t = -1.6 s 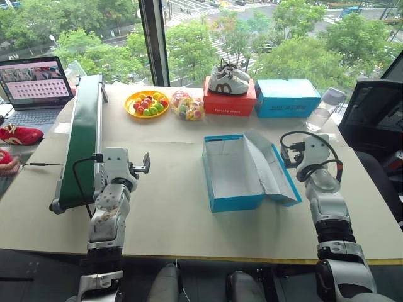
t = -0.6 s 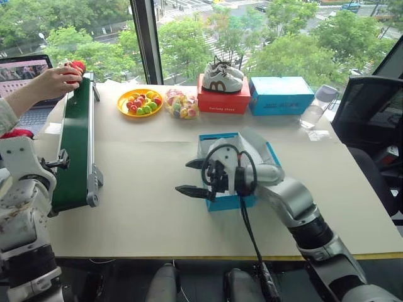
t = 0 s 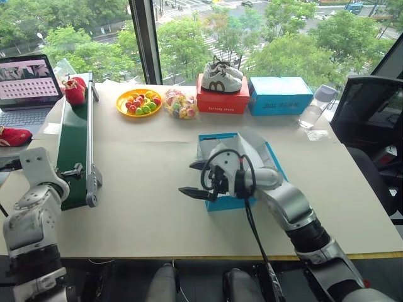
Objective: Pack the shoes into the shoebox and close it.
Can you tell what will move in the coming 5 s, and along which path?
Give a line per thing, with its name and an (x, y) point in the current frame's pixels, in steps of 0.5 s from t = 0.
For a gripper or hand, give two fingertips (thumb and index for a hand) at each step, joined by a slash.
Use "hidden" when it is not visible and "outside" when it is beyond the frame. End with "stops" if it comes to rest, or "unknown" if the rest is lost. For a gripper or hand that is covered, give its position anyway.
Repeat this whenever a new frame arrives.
red sneaker: (75, 91) (73, 111) (71, 130) (70, 148) (82, 129) (128, 109) (186, 119) (201, 125) (212, 125) (225, 130) (241, 163)
red sneaker: (11, 137) (9, 134) (6, 130) (5, 128) (6, 122) (4, 118) (3, 121) stops
left gripper: (45, 164)/(79, 164) (48, 164)/(81, 164) (50, 163)/(83, 164) (54, 163)/(84, 164) (69, 143)/(96, 144) (114, 126)/(142, 128) (173, 137)/(196, 140) (190, 143)/(210, 148) (191, 150)/(211, 159) (188, 160)/(208, 175) (191, 170)/(210, 188)
right gripper: (178, 189)/(189, 166) (178, 189)/(190, 166) (179, 189)/(191, 167) (181, 189)/(192, 166) (185, 174)/(199, 155) (192, 142)/(205, 133) (199, 113)/(206, 116) (199, 109)/(204, 118) (206, 110)/(211, 118) (222, 118)/(226, 126) (234, 156)/(238, 159)
human hand: outside outside outside (12, 125)/(20, 129) (10, 124)/(17, 126) (6, 124)/(12, 126) (3, 128)/(8, 129) (3, 128)/(8, 130) stops

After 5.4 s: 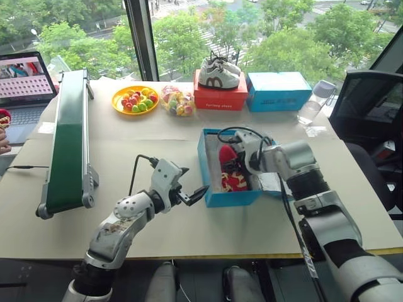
red sneaker: (2, 124) (32, 98) (70, 67) (71, 82) (70, 98) (68, 118) (67, 138) (64, 144) (61, 151) (85, 142) (178, 131)
left gripper: (190, 169)/(209, 186) (133, 159)/(158, 168) (62, 148)/(93, 145) (62, 160)/(95, 159) (59, 160)/(91, 160) (54, 158)/(87, 157) (49, 155)/(82, 154) (52, 157)/(80, 156) (55, 158)/(77, 159) (83, 148)/(101, 149) (173, 140)/(192, 140)
right gripper: (222, 167)/(229, 165) (202, 167)/(214, 154) (181, 168)/(195, 145) (177, 187)/(190, 162) (176, 183)/(190, 160) (176, 183)/(190, 160) (176, 184)/(190, 160) (178, 183)/(191, 160) (179, 183)/(193, 160) (182, 169)/(194, 152) (190, 117)/(195, 122)
human hand: (2, 130)/(6, 135) (37, 106)/(38, 104) (81, 74)/(79, 65) (20, 99)/(18, 92) (6, 147)/(4, 136) (12, 149)/(13, 140) (18, 152)/(23, 145) (19, 152)/(25, 146) (21, 153)/(27, 146) (22, 151)/(29, 145) (18, 152)/(24, 147)

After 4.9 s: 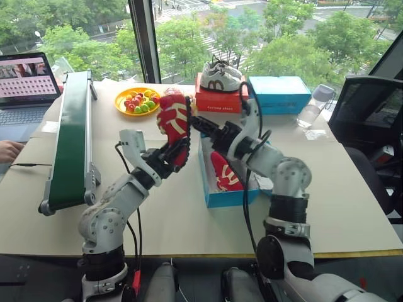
red sneaker: (228, 174) (228, 174) (228, 174) (228, 174) (228, 174) (228, 174) (228, 174) (231, 174) (236, 172) stops
red sneaker: (175, 130) (191, 135) (195, 134) (196, 134) (197, 132) (228, 109) (215, 140) (216, 157) (220, 157) stops
left gripper: (170, 139)/(189, 140) (187, 142)/(204, 143) (188, 144)/(205, 145) (188, 144)/(206, 145) (188, 140)/(208, 145) (197, 163)/(210, 168) stops
right gripper: (190, 118)/(194, 122) (193, 113)/(197, 122) (188, 132)/(193, 136) (192, 133)/(196, 137) (194, 130)/(198, 134) (224, 107)/(228, 112) (212, 138)/(217, 140) (213, 155)/(218, 155) (218, 156)/(224, 154) (218, 147)/(224, 149) (220, 126)/(224, 128)

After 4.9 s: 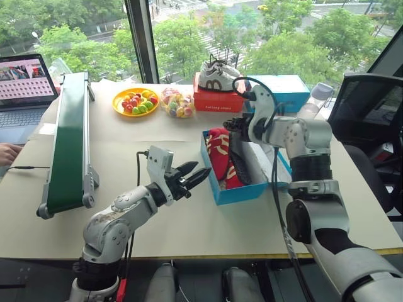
blue shoebox with hinged lid: (247, 166) (247, 166) (247, 166) (247, 166) (247, 166) (247, 166) (247, 164) (248, 159) (246, 153) (240, 154) (238, 158)
red sneaker: (237, 172) (237, 172) (237, 172) (237, 172) (237, 172) (237, 172) (239, 171) (242, 169) (243, 167) hidden hidden
left gripper: (198, 162)/(212, 167) (199, 162)/(212, 167) (199, 162)/(212, 167) (198, 162)/(211, 167) (196, 163)/(209, 169) (187, 166)/(199, 177) (182, 166)/(193, 178) stops
right gripper: (223, 123)/(226, 126) (210, 137)/(213, 139) (208, 147)/(212, 148) (208, 152)/(212, 153) (218, 148)/(221, 148) (257, 159)/(260, 158) (279, 192)/(283, 188) (285, 179)/(289, 172) (293, 144)/(301, 141) (259, 128)/(263, 126) (220, 141)/(224, 142)
human hand: (17, 154)/(23, 148) (19, 153)/(25, 147) (19, 155)/(25, 149) (20, 155)/(25, 149) (20, 155)/(26, 148) (22, 154)/(27, 148) (21, 155)/(27, 148) (19, 156)/(24, 150) (17, 159)/(22, 152) (10, 160)/(16, 153) (4, 161)/(12, 154)

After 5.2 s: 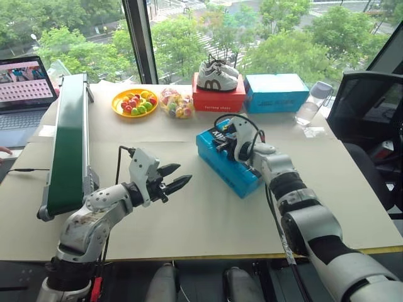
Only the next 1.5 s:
left gripper: (181, 165)/(192, 176) (169, 157)/(183, 165) (138, 162)/(153, 163) (131, 166)/(147, 166)
right gripper: (212, 142)/(216, 145) (229, 129)/(232, 128) (299, 146)/(308, 139) (309, 173)/(321, 159)

